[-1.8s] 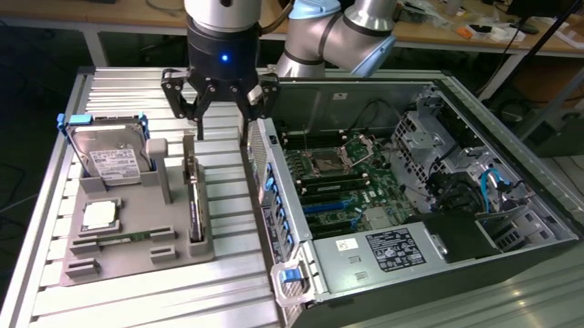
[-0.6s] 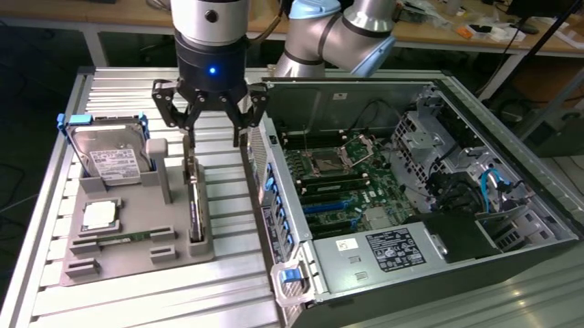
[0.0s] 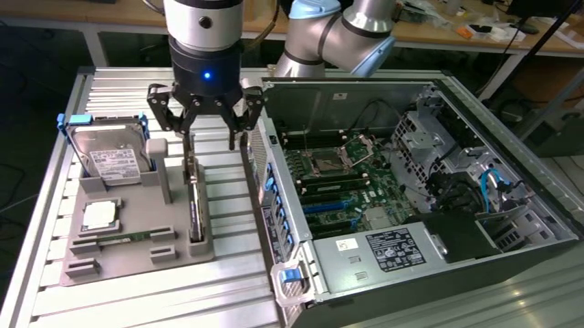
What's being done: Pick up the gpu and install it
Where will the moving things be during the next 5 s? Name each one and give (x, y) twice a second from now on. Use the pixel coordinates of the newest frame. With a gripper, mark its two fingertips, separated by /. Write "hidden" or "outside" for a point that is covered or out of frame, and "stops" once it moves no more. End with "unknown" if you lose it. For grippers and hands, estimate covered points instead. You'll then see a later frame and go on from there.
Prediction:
gripper: (230, 145)/(191, 146) (226, 147)/(188, 149) (216, 156)/(178, 158) (214, 165)/(176, 167) (212, 170)/(174, 173) (212, 176)/(173, 179) (211, 180)/(174, 183) (211, 184)/(174, 187) (211, 189)/(175, 192) stops

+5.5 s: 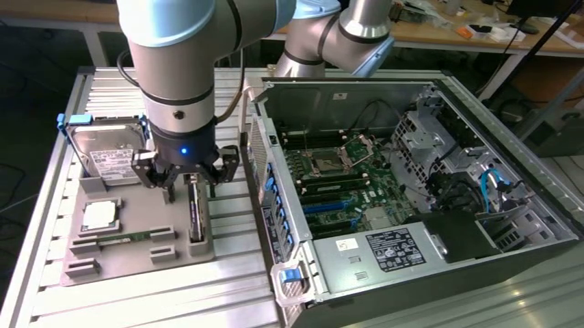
gripper: (212, 192)/(176, 196) (212, 194)/(176, 198) (209, 195)/(179, 198) (206, 196)/(184, 198) (206, 196)/(184, 198) (204, 196)/(186, 198) stops

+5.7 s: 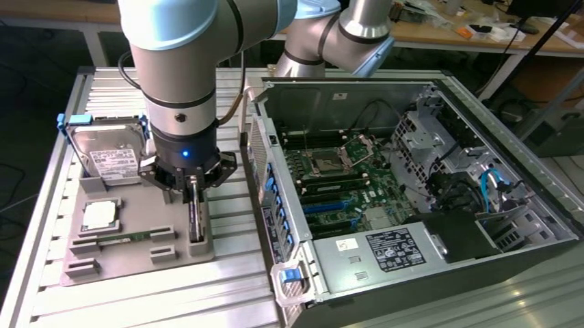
graphics card: (194, 194) (194, 194) (194, 194) (194, 194) (194, 194) (194, 193) (193, 192) (193, 189) (192, 185) (191, 181) (191, 178)
gripper: (200, 197)/(190, 198) (201, 197)/(190, 198) (201, 197)/(190, 198) (201, 197)/(190, 198) (201, 197)/(190, 198) (200, 196)/(190, 197) (200, 194)/(189, 195) (200, 189)/(189, 190) (199, 184)/(188, 185) (199, 178)/(187, 179) (198, 172)/(186, 173)

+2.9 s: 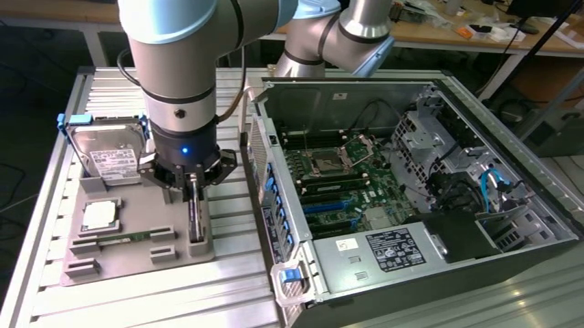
graphics card: (193, 193) (193, 189) (192, 186) (192, 182) (191, 178) (190, 173) (190, 167) (188, 158) (188, 151) (187, 144) (186, 137)
gripper: (200, 194)/(189, 195) (200, 190)/(189, 191) (199, 185)/(188, 186) (199, 180)/(187, 181) (198, 174)/(186, 175) (197, 167)/(185, 168) (197, 159)/(184, 159) (196, 150)/(183, 151) (195, 142)/(181, 143) (194, 135)/(180, 135) (193, 125)/(179, 126)

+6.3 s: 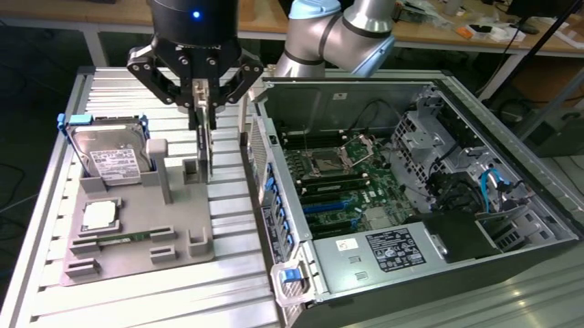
graphics card: (203, 132) (209, 131) (214, 130) (218, 129) (218, 129) (220, 129) (225, 128) (238, 128) (250, 127) (262, 126) (268, 124)
gripper: (211, 124)/(197, 125) (224, 123)/(210, 124) (224, 123)/(210, 123) (224, 121)/(210, 121) (224, 121)/(210, 121) (225, 121)/(211, 121) (231, 120)/(218, 121) (245, 120)/(231, 120) (257, 119)/(243, 119) (267, 118)/(255, 118) (272, 115)/(259, 115)

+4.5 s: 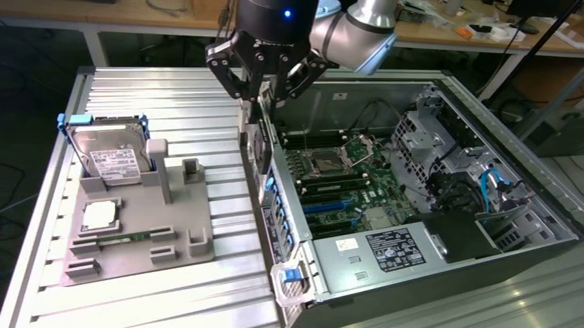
graphics card: (262, 126) (268, 124) (278, 123) (291, 122) (302, 122) (310, 122) (313, 122) (314, 121) stops
gripper: (267, 118)/(255, 118) (272, 115)/(259, 115) (283, 114)/(271, 115) (296, 114)/(284, 114) (308, 113)/(296, 113) (316, 113)/(304, 113) (317, 113)/(305, 113) (319, 113)/(307, 113) stops

